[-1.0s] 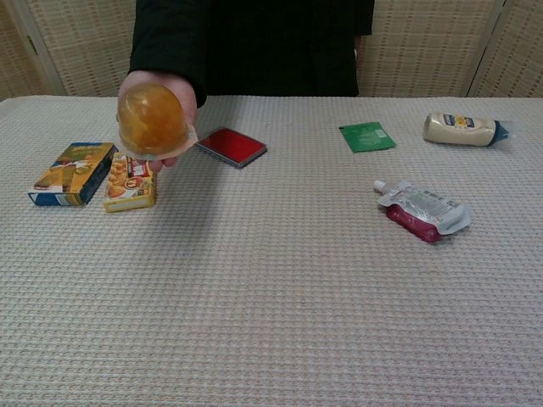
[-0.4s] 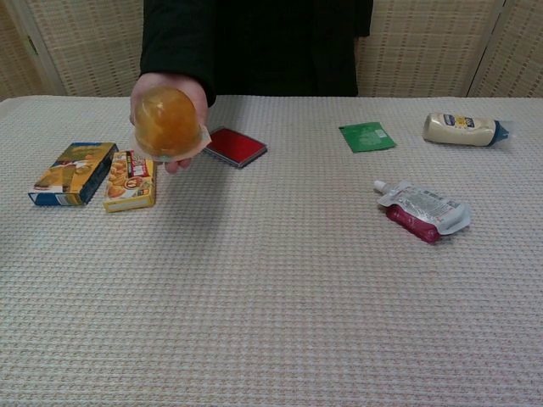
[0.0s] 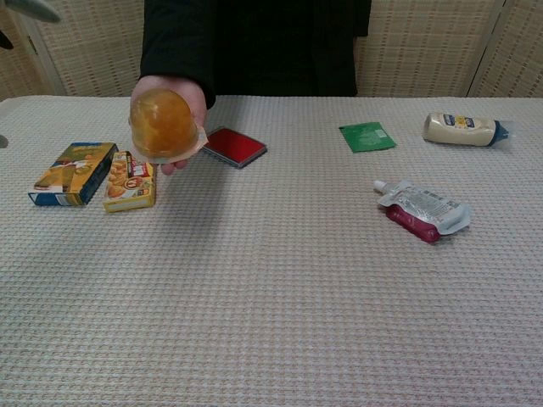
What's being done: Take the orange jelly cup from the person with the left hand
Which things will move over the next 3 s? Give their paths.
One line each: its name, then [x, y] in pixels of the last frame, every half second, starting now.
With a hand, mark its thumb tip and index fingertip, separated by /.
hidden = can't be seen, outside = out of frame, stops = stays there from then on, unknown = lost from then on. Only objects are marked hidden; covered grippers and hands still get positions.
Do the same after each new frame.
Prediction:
orange jelly cup: [165, 126] [165, 122] [169, 118] [171, 124] [138, 113] [74, 139] [72, 199]
robot hand: [7, 144]/[59, 19] [120, 158]/[189, 67] [165, 145]/[210, 93] [171, 147]/[202, 107] [140, 135]/[168, 96] [75, 160]/[107, 120] [71, 219]/[102, 183]
person's hand: [132, 125]/[153, 164] [134, 124]/[154, 162] [136, 121]/[159, 159] [139, 127]/[164, 164] [135, 126]/[159, 157] [147, 128]/[166, 151] [155, 130]/[171, 150]

